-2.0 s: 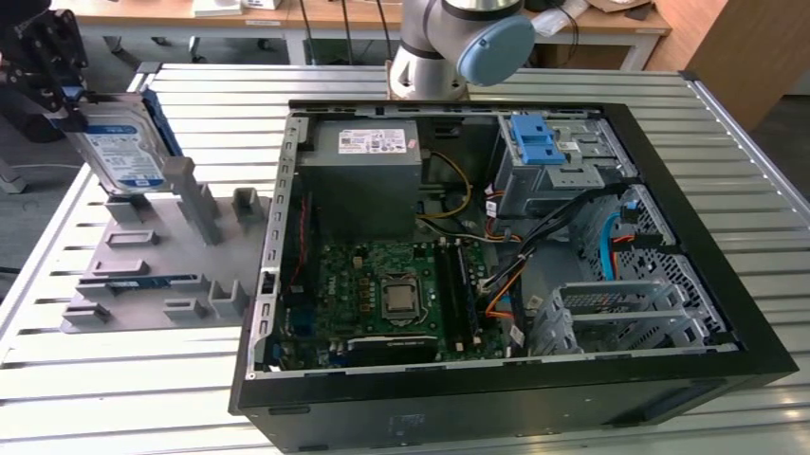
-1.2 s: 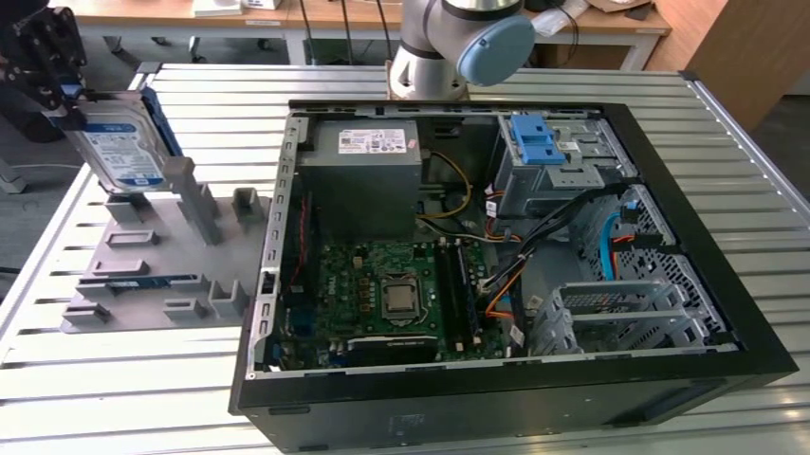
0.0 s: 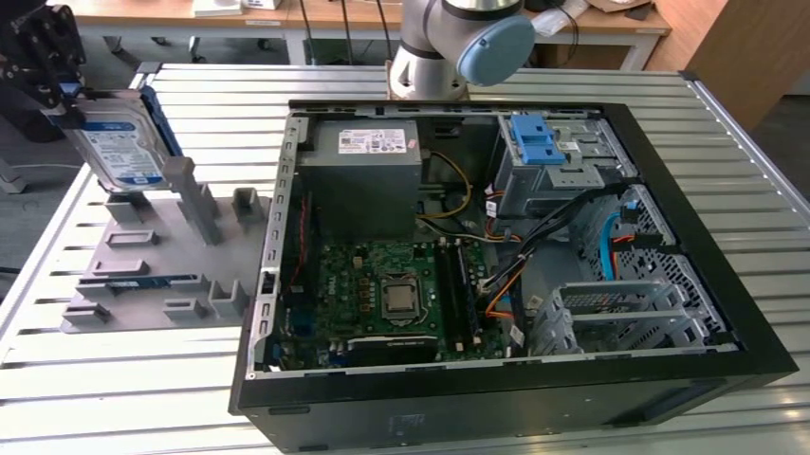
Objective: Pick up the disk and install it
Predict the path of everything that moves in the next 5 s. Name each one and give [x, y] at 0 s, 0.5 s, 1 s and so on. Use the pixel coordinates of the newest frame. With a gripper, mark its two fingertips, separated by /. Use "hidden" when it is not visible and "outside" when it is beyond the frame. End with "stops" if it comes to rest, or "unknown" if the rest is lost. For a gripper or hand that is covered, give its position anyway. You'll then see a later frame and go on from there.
gripper: [87, 117]/[77, 133] [86, 117]/[77, 132] [86, 116]/[76, 131] [85, 114]/[75, 130] [83, 112]/[74, 127] [82, 110]/[72, 125] [81, 109]/[72, 124] [80, 108]/[70, 123] [79, 106]/[69, 121] stops

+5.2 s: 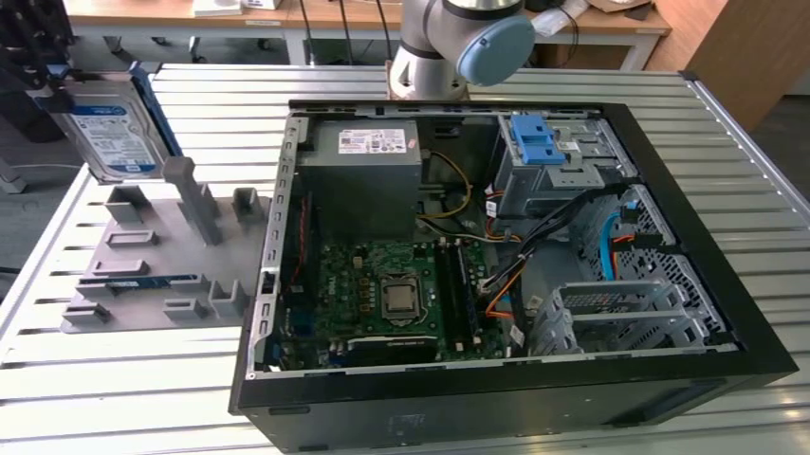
hard disk in blue caddy: [114, 126] [114, 125] [113, 123] [112, 122] [110, 120] [109, 117] [107, 112] [105, 108] [103, 105] [101, 101] [99, 98]
gripper: [76, 101]/[66, 117] [75, 100]/[65, 115] [74, 98]/[64, 114] [73, 97]/[63, 112] [72, 95]/[62, 111] [70, 92]/[60, 108] [67, 87]/[56, 103] [62, 81]/[51, 96] [59, 76]/[48, 91] stops

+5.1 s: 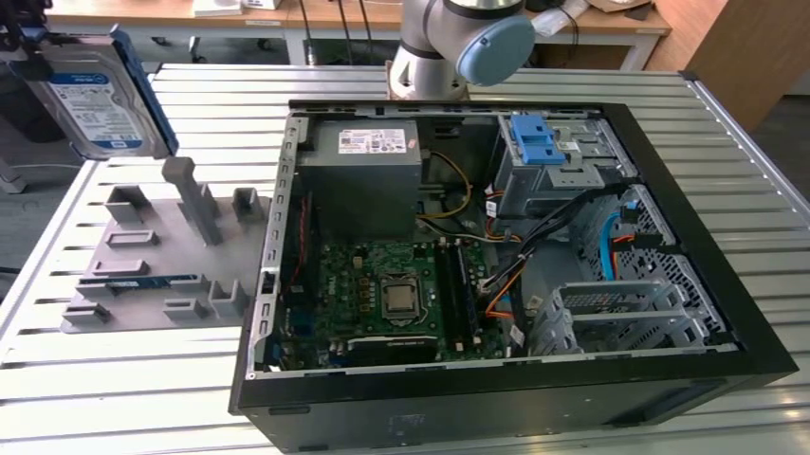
hard disk in blue caddy: [99, 97] [98, 96] [97, 94] [96, 93] [95, 91] [94, 90] [93, 88] [93, 86] [92, 85] stops
gripper: [56, 70]/[44, 85] [54, 68]/[43, 83] [53, 66]/[41, 81] [52, 65]/[40, 80] [51, 63]/[39, 78] [50, 62]/[38, 77] [49, 60]/[37, 75] [48, 58]/[36, 74] [47, 57]/[35, 72] [46, 55]/[33, 70] [44, 51]/[31, 66]

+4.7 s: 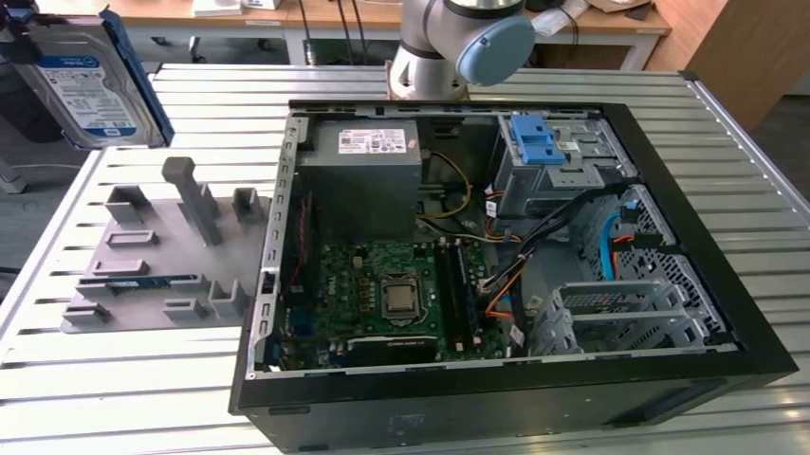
hard disk in blue caddy: [91, 82] [88, 78] [86, 73] [84, 70] [82, 66] [81, 62] [79, 59] [77, 56] [75, 53] [74, 50] [72, 46]
gripper: [45, 54]/[33, 69] [42, 49]/[30, 64] [39, 44]/[26, 59] [36, 40]/[23, 55] [34, 37]/[21, 52] [32, 33]/[18, 48] [30, 29]/[16, 44] [28, 26]/[13, 41] [25, 22]/[11, 37] [23, 18]/[8, 33] [20, 14]/[6, 29]

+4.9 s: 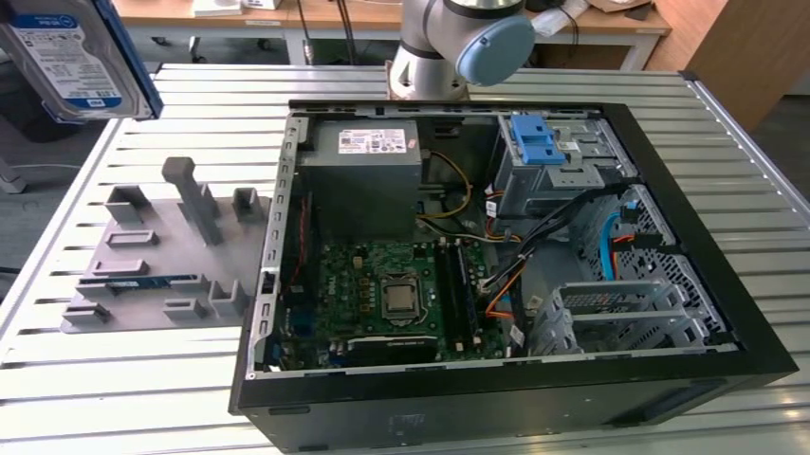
hard disk in blue caddy: [72, 47] [70, 43] [68, 39] [66, 35] [64, 31] [62, 27] [60, 24] [58, 19] [55, 15] [53, 11] [52, 9]
gripper: [21, 15]/[6, 30] [18, 11]/[3, 25] [15, 7]/[0, 21] [13, 2]/outside outside outside outside outside outside outside outside

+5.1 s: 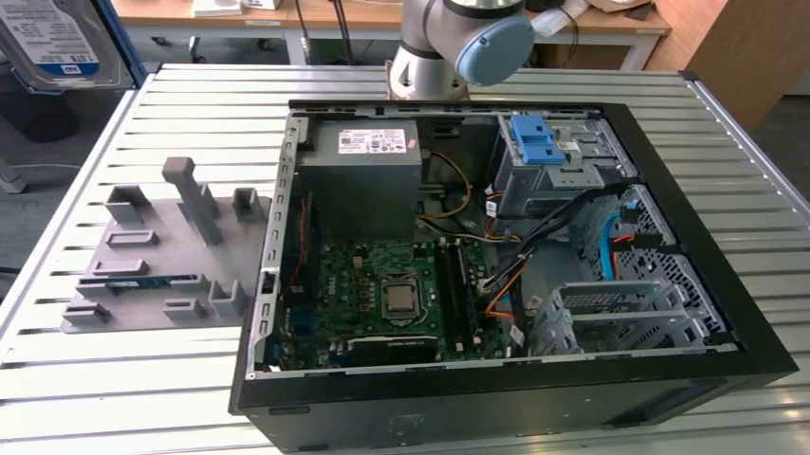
hard disk in blue caddy: [52, 9] [54, 12] [56, 16] [59, 21] [70, 23] [81, 24] [91, 25] [102, 26] [113, 28] [121, 31] [125, 33]
gripper: outside outside outside outside outside outside outside outside outside outside/[44, 1] outside/[53, 4]

